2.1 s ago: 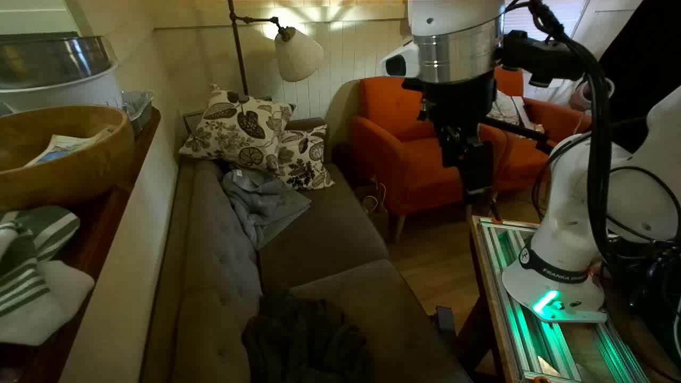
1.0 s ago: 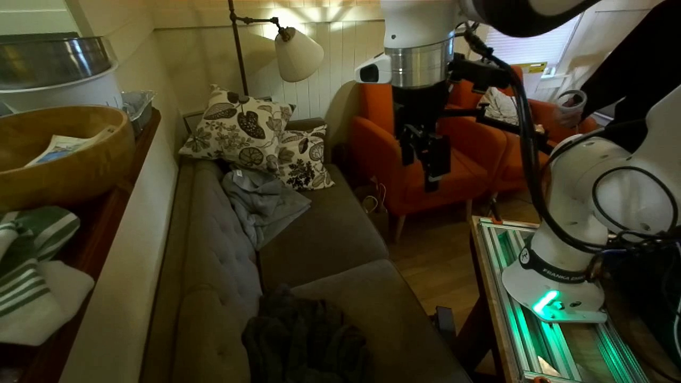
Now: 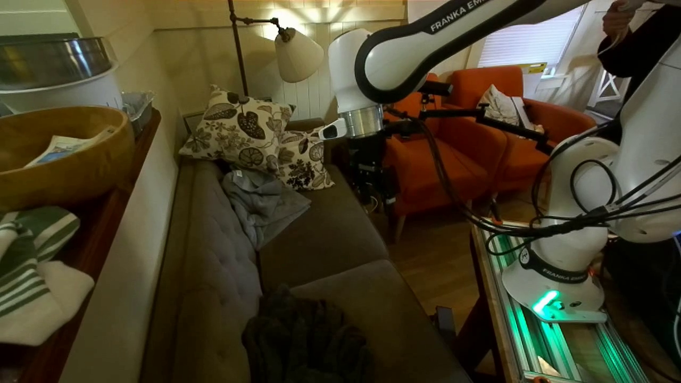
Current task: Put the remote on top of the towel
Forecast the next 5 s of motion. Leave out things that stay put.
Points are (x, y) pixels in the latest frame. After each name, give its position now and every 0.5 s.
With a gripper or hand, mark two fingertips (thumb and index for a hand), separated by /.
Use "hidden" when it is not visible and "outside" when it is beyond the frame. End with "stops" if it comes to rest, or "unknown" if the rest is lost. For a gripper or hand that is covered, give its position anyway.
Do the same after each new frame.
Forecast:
human hand: (617, 5)/(608, 14) (586, 71)/(577, 80) outside outside outside outside (601, 28)/(592, 37) (624, 16)/(615, 27) (610, 19)/(599, 35) (611, 25)/(598, 38) (604, 52)/(592, 64)
gripper: (368, 203)/(389, 213) (371, 215)/(394, 223) (349, 226)/(372, 229) (339, 220)/(363, 221) (327, 223)/(351, 224) (301, 269)/(326, 262) (310, 286)/(332, 273) (308, 307)/(333, 299) (329, 321)/(355, 322) (325, 318)/(351, 319) (314, 304)/(340, 304)

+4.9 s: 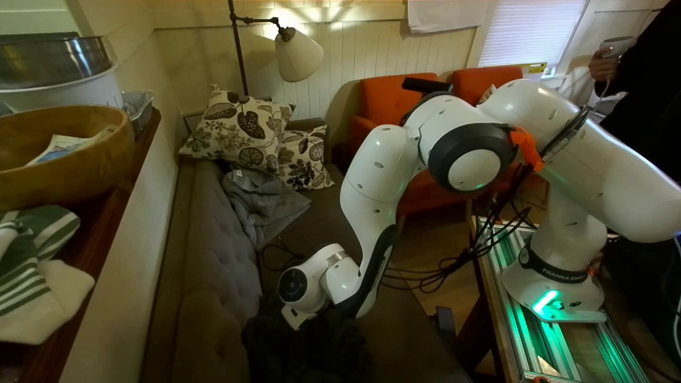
human hand: (602, 51)/(591, 63) (613, 56)/(602, 68) (620, 54)/(609, 66) (621, 54)/(609, 66) (621, 54)/(609, 67) (621, 55)/(609, 67) (617, 62)/(605, 74) (613, 69)/(601, 80) (610, 74)/(598, 85) (610, 58)/(599, 66) (611, 7)/(601, 10)
gripper: (315, 305)/(341, 305) (308, 307)/(334, 307) (305, 323)/(332, 322) (313, 329)/(338, 326) (314, 327)/(328, 326) (312, 328)/(331, 325) (306, 332)/(331, 329) (304, 332)/(327, 330) (304, 334)/(328, 331) (311, 335)/(324, 333) (304, 327)/(317, 327)

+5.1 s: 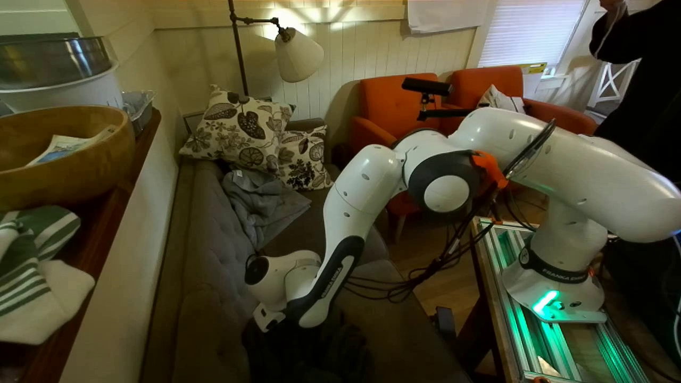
black remote control: (304, 324) (308, 313) (320, 289) (350, 269) (340, 252) (321, 235) (300, 193) (283, 174) (242, 160) (166, 133) (102, 136)
human hand: (611, 0)/(601, 2) outside outside (583, 45)/(571, 54) (595, 34)/(583, 44) (610, 21)/(597, 31) (602, 30)/(591, 39) (591, 59)/(580, 69) (605, 55)/(593, 65) (611, 50)/(600, 60) (579, 53)/(568, 61)
gripper: (303, 324)/(316, 324) (314, 302)/(328, 303) (322, 271)/(335, 276) (353, 250)/(365, 261) (359, 245)/(369, 256) (333, 217)/(343, 231) (317, 172)/(326, 188) (309, 162)/(318, 179) (268, 146)/(273, 166) (203, 120)/(208, 144) (164, 120)/(170, 146)

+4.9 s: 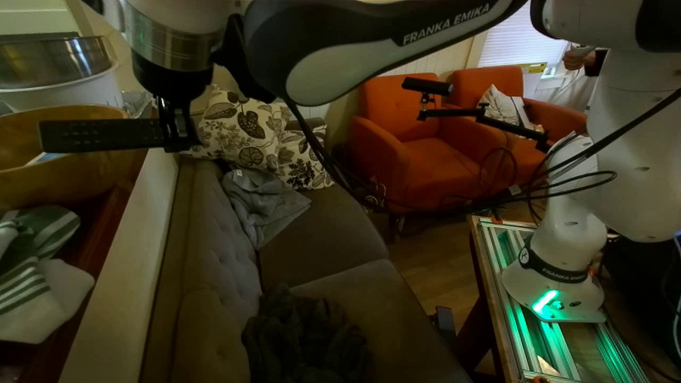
black remote control: (114, 134) (69, 143) (11, 169) (2, 174) hidden hidden hidden hidden hidden hidden (6, 264)
green and white striped towel: (32, 274) (32, 274) (32, 274) (32, 274) (32, 274) (32, 274) (32, 274) (34, 277) (38, 281) (43, 287) (46, 287)
human hand: (576, 47)/(565, 55) (587, 69)/(578, 77) outside outside outside outside outside outside (591, 110)/(582, 116) (596, 82)/(586, 90) (606, 44)/(594, 52)
gripper: (165, 120)/(171, 146) (142, 126)/(147, 153) (80, 155)/(81, 184) (26, 163)/(29, 191) (24, 171)/(27, 200) (10, 174)/(12, 206) outside outside (7, 251)/(19, 278) (7, 231)/(30, 280) outside

